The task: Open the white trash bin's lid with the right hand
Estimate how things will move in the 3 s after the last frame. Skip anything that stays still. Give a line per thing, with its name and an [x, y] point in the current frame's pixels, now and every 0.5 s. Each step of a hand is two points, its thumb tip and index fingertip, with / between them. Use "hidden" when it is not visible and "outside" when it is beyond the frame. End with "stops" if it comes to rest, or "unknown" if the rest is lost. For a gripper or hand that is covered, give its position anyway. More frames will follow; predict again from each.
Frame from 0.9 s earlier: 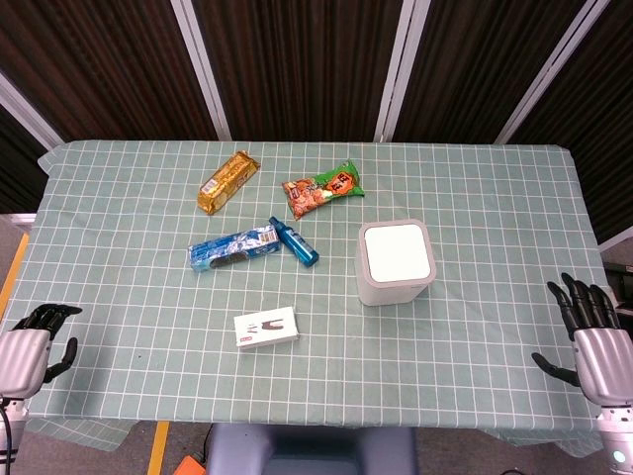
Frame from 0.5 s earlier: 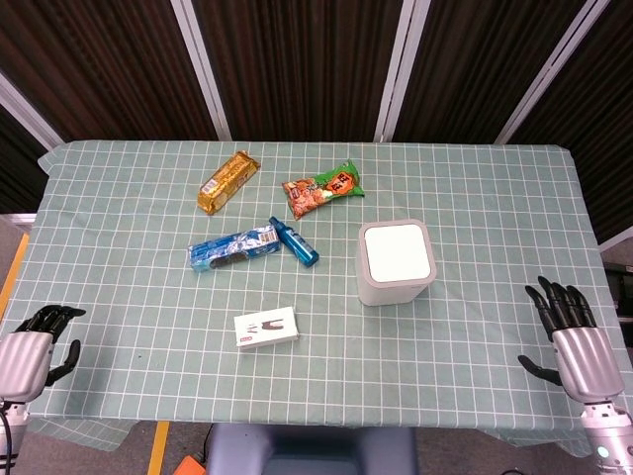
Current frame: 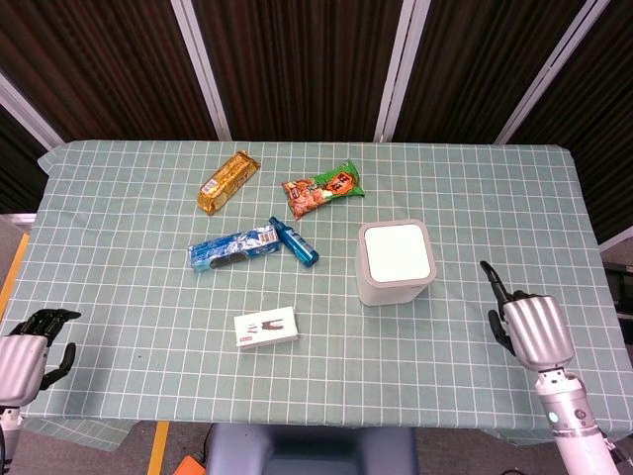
white trash bin with hinged lid: [396, 262] [396, 262] [396, 262] [395, 259] [395, 254] [395, 248] [395, 248]
right robot hand: [492, 312]/[483, 262] [454, 296]/[441, 261] [420, 301]/[405, 269] [423, 298]/[407, 261] [446, 287]/[435, 240] [507, 295]/[517, 233] [552, 326]/[580, 256]

